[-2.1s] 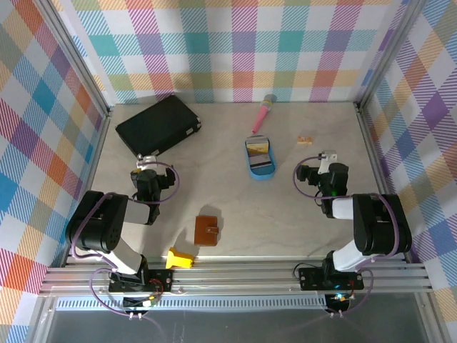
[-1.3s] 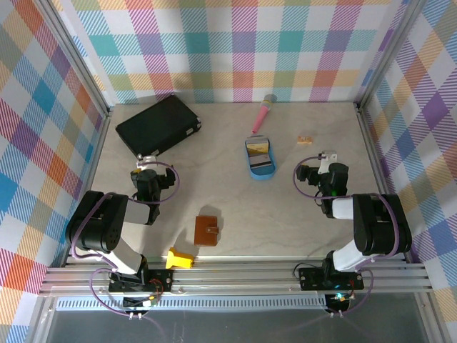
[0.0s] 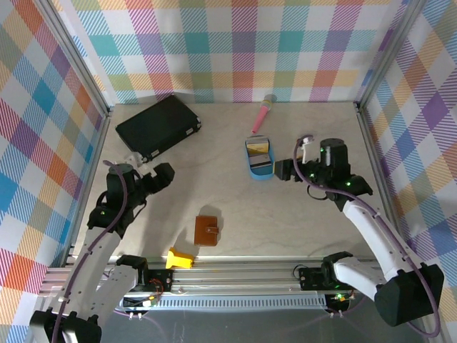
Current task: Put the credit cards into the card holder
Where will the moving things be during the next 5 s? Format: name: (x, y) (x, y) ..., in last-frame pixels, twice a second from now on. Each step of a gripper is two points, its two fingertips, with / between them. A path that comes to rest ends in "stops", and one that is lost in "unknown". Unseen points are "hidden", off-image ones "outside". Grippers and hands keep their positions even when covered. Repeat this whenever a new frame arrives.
brown leather card holder: (206, 231) (206, 231) (206, 231) (216, 221) (225, 213) (229, 210) stops
robot's left gripper: (150, 177)/(170, 168) (191, 214)/(203, 210) (199, 224)/(199, 224) (208, 219)/(208, 219) (224, 204)/(224, 204) (207, 192)/(211, 190) (191, 205)/(201, 198) (191, 207)/(202, 200) (193, 206)/(203, 199) (215, 209)/(215, 208) (224, 208)/(224, 208)
robot's right gripper: (276, 165)/(293, 160) (255, 201)/(268, 198) (256, 202)/(270, 200) (254, 206)/(267, 206) (260, 200)/(274, 201) (249, 202)/(262, 199) (229, 206)/(240, 203) (229, 206)/(239, 204) (234, 208)/(237, 207) (235, 208)/(235, 208) (233, 208)/(233, 208)

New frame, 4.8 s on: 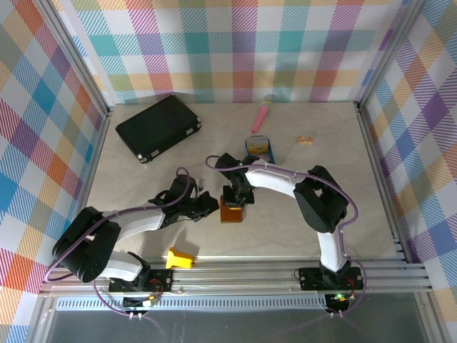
brown leather card holder: (231, 209) (230, 209) (236, 207) (251, 206) (258, 205) stops
robot's left gripper: (219, 207)/(219, 207) (225, 209)/(225, 209) (228, 206)/(229, 206) (228, 187)/(230, 186) (220, 196)/(225, 194) (216, 199)/(222, 198) (220, 199)/(226, 197) (219, 198)/(225, 197) (218, 200)/(223, 199) stops
robot's right gripper: (235, 208)/(235, 208) (233, 207)/(233, 207) (251, 204)/(251, 204) (267, 200)/(267, 200) (273, 200)/(278, 200) (266, 195)/(277, 194) (253, 202)/(263, 201) (263, 201)/(274, 201) (268, 199)/(279, 201) (268, 201)/(278, 204) (263, 199)/(272, 201)

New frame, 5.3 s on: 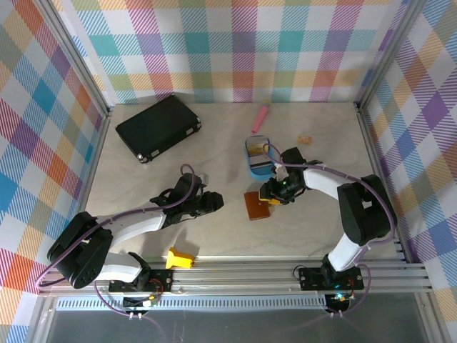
brown leather card holder: (258, 205) (258, 205) (257, 205) (255, 206) (250, 205) (238, 206) (233, 207) (242, 206) (257, 205) (272, 204) (271, 203)
robot's left gripper: (217, 203)/(223, 202) (217, 205)/(222, 203) (217, 205)/(223, 203) (217, 204)/(223, 203) (218, 203)/(223, 202) (211, 205)/(217, 203) (210, 207)/(214, 206) stops
robot's right gripper: (262, 199)/(270, 201) (260, 200)/(268, 202) (260, 201)/(267, 203) (259, 204)/(265, 205) (251, 202)/(256, 203) (232, 203)/(238, 203) (227, 202)/(233, 202) (231, 202)/(234, 202) (239, 199)/(239, 199) (270, 198)/(270, 198) (271, 194)/(271, 194)

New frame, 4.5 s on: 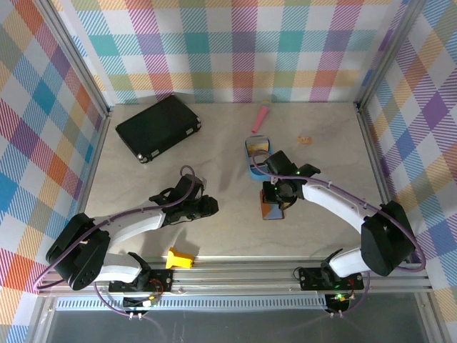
brown leather card holder: (272, 204) (271, 203) (270, 202) (268, 202) (263, 201) (262, 199) (261, 199) (260, 199) (254, 200) (250, 200) (250, 200)
robot's left gripper: (212, 208)/(217, 207) (212, 208)/(217, 207) (211, 209)/(216, 208) (211, 209)/(216, 208) (217, 206)/(221, 205) (230, 200)/(234, 200) (233, 203)/(236, 202) (227, 203)/(231, 203) stops
robot's right gripper: (269, 198)/(269, 198) (271, 194)/(271, 194) (258, 194)/(268, 193) (248, 193)/(259, 194) (241, 192)/(253, 195) (238, 193)/(252, 197) (241, 190)/(256, 194) (238, 189)/(252, 193) (230, 190)/(243, 194) (227, 193)/(240, 198) (227, 190)/(241, 194)

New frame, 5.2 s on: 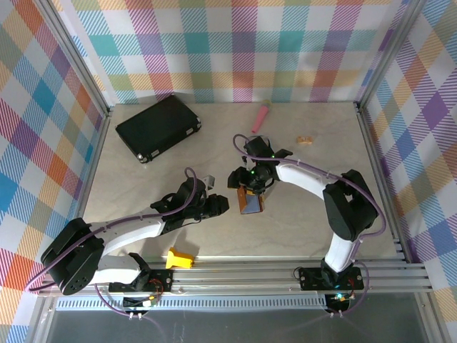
brown leather card holder: (250, 199) (250, 199) (269, 201) (274, 202) (271, 202) (268, 202) (264, 201) (259, 201) stops
robot's left gripper: (224, 204)/(228, 203) (224, 205)/(228, 204) (223, 206)/(227, 206) (223, 207)/(227, 206) (224, 207)/(228, 207) (224, 207)/(228, 206) (224, 207)/(228, 206) (230, 206)/(233, 206) (244, 208)/(244, 208) stops
robot's right gripper: (231, 189)/(244, 191) (246, 194)/(247, 194) (267, 193)/(267, 193) (263, 194)/(270, 194) (257, 193)/(266, 193) (248, 192)/(257, 193) (240, 193)/(249, 195) (237, 194)/(246, 196) (238, 195)/(247, 197) (242, 194)/(252, 196) (260, 199)/(272, 202)

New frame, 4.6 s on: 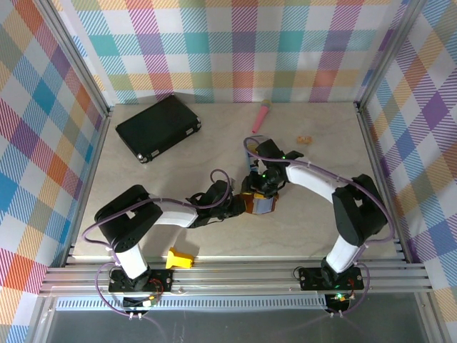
brown leather card holder: (258, 202) (260, 202) (263, 202) (264, 201) stops
robot's left gripper: (245, 206)/(245, 206) (246, 205)/(246, 205) (246, 205)/(246, 205) (247, 207)/(247, 207) (249, 209)/(249, 209) (249, 209)/(249, 209) (259, 195)/(259, 195) (255, 197)/(255, 197) (254, 203)/(255, 203) stops
robot's right gripper: (246, 193)/(256, 195) (261, 201)/(272, 203) (265, 201)/(277, 204) (267, 203)/(279, 205) (266, 201)/(278, 203) (269, 198)/(282, 200) (268, 199)/(280, 198) (268, 198)/(280, 198) (269, 194)/(282, 195) (269, 196)/(281, 198) (264, 195)/(275, 198)

